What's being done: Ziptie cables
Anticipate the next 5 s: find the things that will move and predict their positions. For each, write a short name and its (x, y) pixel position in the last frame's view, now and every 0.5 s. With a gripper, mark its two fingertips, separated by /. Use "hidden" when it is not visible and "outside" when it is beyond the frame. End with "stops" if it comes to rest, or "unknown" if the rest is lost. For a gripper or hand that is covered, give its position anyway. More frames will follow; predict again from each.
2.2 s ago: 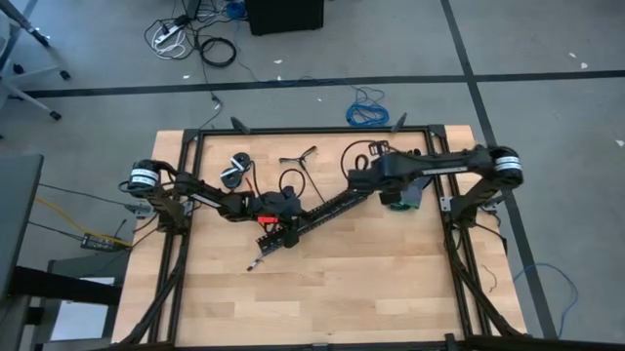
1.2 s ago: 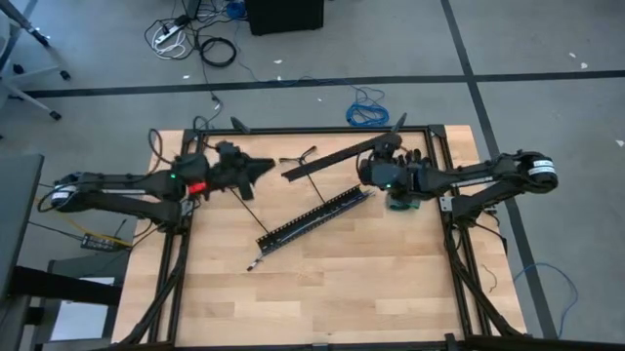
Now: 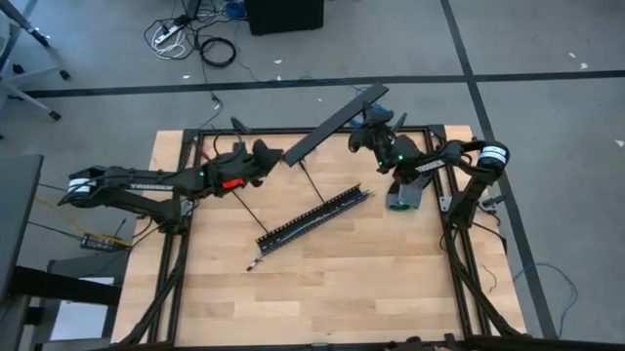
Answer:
flat black duct cover: (335, 125) (334, 125) (333, 125) (330, 121) (325, 108) (323, 141) (302, 146) (306, 153) (319, 163) (320, 160) (311, 156)
robot's left gripper: (282, 154)/(283, 151) (291, 148)/(291, 145) (294, 146)/(294, 144) (292, 141)/(292, 141) (287, 131)/(287, 131) (292, 155)/(292, 155) (257, 156)/(257, 156) (262, 157)/(262, 157) (280, 167)/(280, 167) (282, 159)/(282, 159) (280, 164)/(280, 164)
robot's right gripper: (362, 103)/(362, 103) (362, 101)/(362, 101) (362, 102)/(362, 101) (351, 112)/(354, 109) (331, 142)/(337, 133) (340, 146)/(345, 138) (349, 135)/(356, 130) (354, 103)/(355, 95) (375, 155)/(374, 149) (357, 168)/(355, 161) (361, 169)/(359, 162)

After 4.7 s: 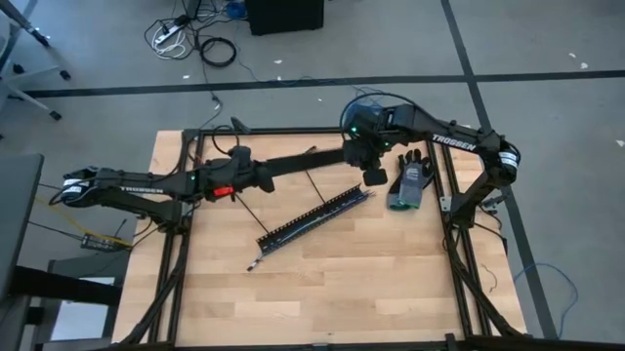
flat black duct cover: (320, 159) (306, 154) (304, 156) (302, 158) (305, 167) (311, 178) (318, 180) (328, 183) stops
robot's left gripper: (283, 163)/(283, 163) (271, 160)/(271, 160) (245, 168)/(245, 168) (238, 155)/(238, 155) (261, 175)/(261, 175) (271, 175)/(271, 175) (272, 186)/(272, 186) (285, 192)/(285, 192) stops
robot's right gripper: (356, 166)/(354, 159) (360, 169)/(357, 162) (345, 184)/(343, 168) (339, 175)/(335, 159) (335, 182)/(331, 163) (343, 191)/(337, 169) (346, 193)/(339, 171) (345, 189)/(338, 167) (348, 195)/(342, 174) stops

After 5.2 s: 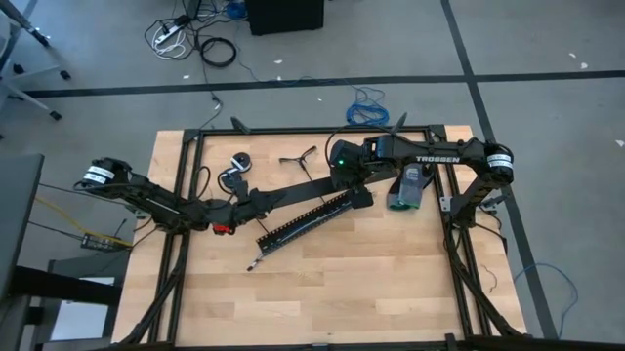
flat black duct cover: (332, 185) (333, 187) (339, 189) (357, 192) (371, 195) (368, 183) (366, 179) (366, 178) (370, 178) (372, 180) (365, 185)
black slotted cable duct: (311, 219) (311, 219) (311, 219) (311, 219) (311, 219) (311, 219) (311, 219) (311, 217) (300, 228) (295, 234) (295, 234)
thin cable bundle with connectors: (309, 226) (309, 226) (309, 226) (309, 226) (309, 226) (309, 226) (309, 226) (308, 223) (296, 235) (289, 240) (289, 240)
black zip tie: (250, 212) (250, 212) (250, 212) (250, 212) (250, 212) hidden (250, 212) (249, 211) (238, 218) (232, 220) (233, 219)
black zip tie: (312, 182) (312, 182) (312, 182) (312, 182) (312, 182) (312, 182) (312, 182) (312, 182) (305, 190) stops
robot's left gripper: (286, 192)/(286, 192) (287, 193)/(287, 193) (292, 209)/(293, 210) (279, 212)/(281, 213) (280, 190)/(283, 195) (277, 210)/(281, 215) (281, 225)/(285, 230) (279, 230)/(282, 234) (266, 250)/(266, 250) (261, 251)/(261, 251) (282, 238)/(282, 238)
robot's right gripper: (345, 193)/(340, 175) (345, 191)/(341, 178) (355, 194)/(350, 181) (373, 193)/(368, 180) (381, 199)/(374, 187) (377, 185)/(372, 173) stops

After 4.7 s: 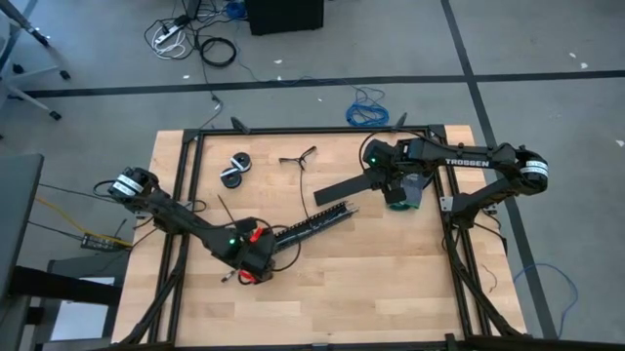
flat black duct cover: (372, 180) (361, 189) (350, 197) (349, 198) (345, 203) (344, 205) (341, 207) (336, 210) stops
robot's left gripper: (266, 248)/(266, 248) (278, 212)/(278, 212) (261, 191)/(261, 191) (292, 209)/(292, 209) (298, 213)/(298, 213) (296, 213)/(296, 213) (303, 220)/(303, 220) stops
robot's right gripper: (377, 184)/(373, 172) (376, 185)/(372, 173) (365, 205)/(359, 193) (362, 202)/(357, 190) (357, 207)/(351, 194) (356, 209)/(350, 198) (354, 209)/(348, 198) (349, 213)/(343, 202) stops

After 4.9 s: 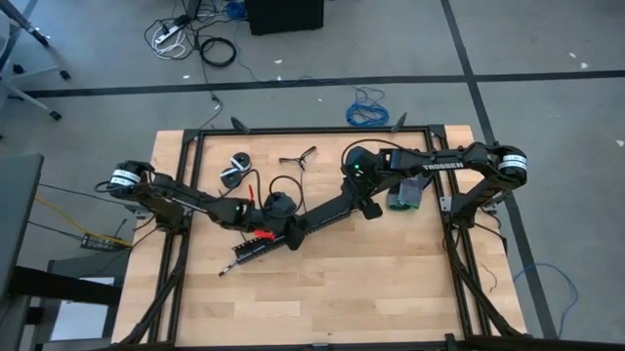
robot's left gripper: (305, 219)/(305, 219) (306, 219)/(306, 219) (306, 219)/(306, 219) (307, 218)/(307, 218) (308, 207)/(308, 207) (295, 190)/(295, 190) stops
robot's right gripper: (346, 211)/(340, 199) (346, 211)/(340, 199) (346, 210)/(339, 197) (346, 212)/(338, 197) (352, 203)/(347, 189) (362, 203)/(359, 190) (362, 208)/(358, 195) (358, 210)/(354, 196) (354, 208)/(350, 194) (354, 207)/(350, 193) (366, 214)/(359, 194)

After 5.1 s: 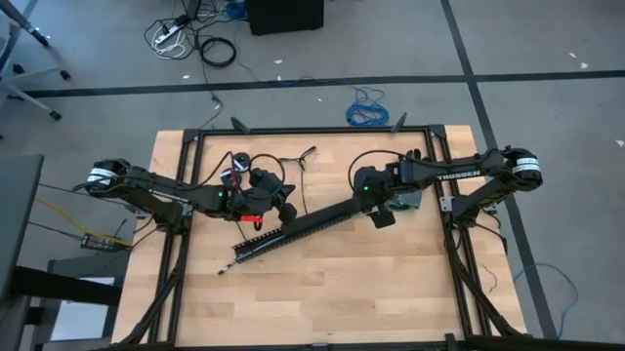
robot's right gripper: (366, 214)/(358, 193) (366, 213)/(359, 191) (363, 214)/(357, 192) (359, 210)/(355, 189) (360, 215)/(355, 196) (354, 207)/(351, 192) (350, 206)/(347, 192) (350, 203)/(346, 190) (376, 219)/(370, 207) (372, 207)/(366, 195) (359, 200)/(352, 188)

